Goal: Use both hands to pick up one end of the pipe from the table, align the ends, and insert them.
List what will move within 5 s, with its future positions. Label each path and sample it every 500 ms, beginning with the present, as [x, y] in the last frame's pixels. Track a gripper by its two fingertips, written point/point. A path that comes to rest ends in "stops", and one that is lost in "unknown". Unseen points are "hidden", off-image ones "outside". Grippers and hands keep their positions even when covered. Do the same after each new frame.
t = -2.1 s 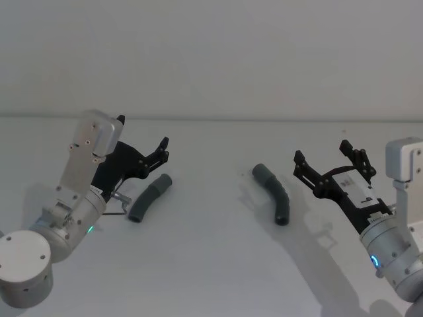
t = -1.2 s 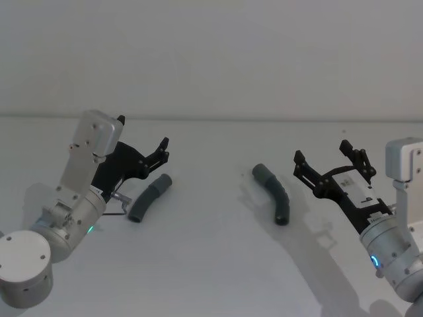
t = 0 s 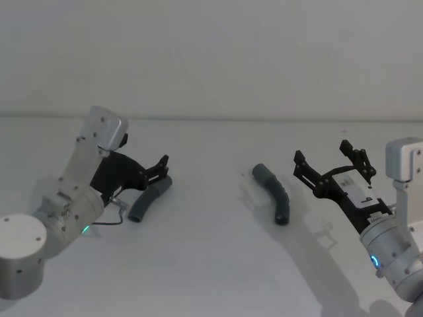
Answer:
robot's left gripper: [126, 135]/[165, 158] [127, 153]/[161, 177] [132, 162]/[163, 188] [136, 170]/[167, 195] [140, 173]/[170, 196] [140, 172]/[170, 195] [138, 172]/[169, 194] [138, 173]/[169, 195] [143, 176]/[166, 192] [149, 180]/[159, 188] [149, 180]/[160, 188]

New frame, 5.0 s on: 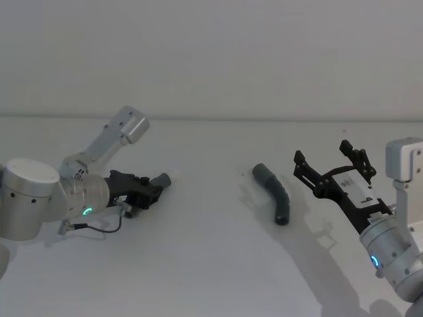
robot's right gripper: [298, 154]/[342, 143] [298, 154]/[342, 143] [283, 172]/[324, 157] [268, 192]/[305, 174] [262, 193]/[298, 176] [255, 192]/[289, 177] [251, 190]/[284, 176] [250, 190]/[282, 177] [251, 188]/[281, 177] [259, 186]/[274, 180] [262, 185]/[272, 181]

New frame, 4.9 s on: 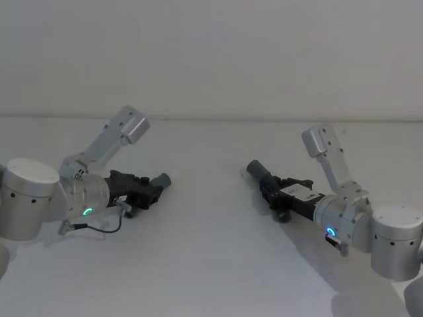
gray hose with white connector: [149, 192] [149, 192] [149, 192] [149, 192] [150, 190] [152, 183] [156, 178] [162, 178] [163, 185] [161, 192] [162, 196]
gray corrugated hose: [272, 189] [272, 189] [274, 177] [277, 162] [275, 169] [271, 189] [268, 206] [268, 212] [267, 217] [265, 220] [263, 221]
robot's left gripper: [149, 180]/[159, 188] [149, 180]/[159, 188] [149, 180]/[160, 188] [149, 180]/[160, 188] [149, 180]/[160, 188] [152, 174]/[162, 183] [159, 165]/[168, 176] [166, 164]/[172, 177] [166, 173]/[169, 189] [165, 179]/[167, 196] [166, 184]/[167, 201]
robot's right gripper: [262, 185]/[272, 181] [262, 185]/[272, 182] [266, 173]/[276, 169] [271, 151]/[281, 147] [264, 162]/[273, 156] [255, 189]/[263, 180] [255, 204]/[261, 193] [254, 211]/[260, 199] [252, 218]/[257, 206] [251, 221]/[255, 209] [248, 222]/[253, 210]

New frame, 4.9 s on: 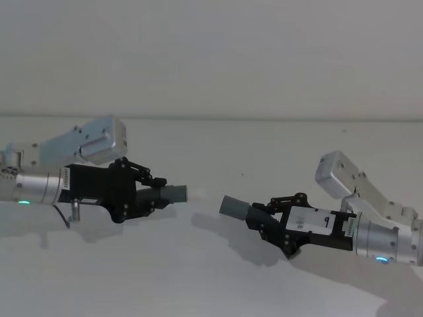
gray hose with white connector: [161, 196] [163, 197] [164, 198] [165, 200] [166, 201] stops
gray corrugated hose: [263, 221] [262, 221] [260, 221] [260, 220] [260, 220] [260, 220] [259, 219] [257, 219] [255, 218] [253, 216] [250, 215]
robot's left gripper: [166, 184]/[168, 200] [168, 184]/[169, 201] [170, 186]/[171, 202] [170, 188]/[171, 204] [171, 188]/[172, 205] stops
robot's right gripper: [249, 222]/[253, 209] [247, 223]/[251, 211] [246, 222]/[250, 210] [245, 222]/[250, 209] [245, 221]/[250, 209] [245, 221]/[250, 209] [244, 223]/[248, 211] [242, 224]/[246, 212] [240, 221]/[245, 209] [238, 218]/[243, 206] [236, 217]/[240, 205]

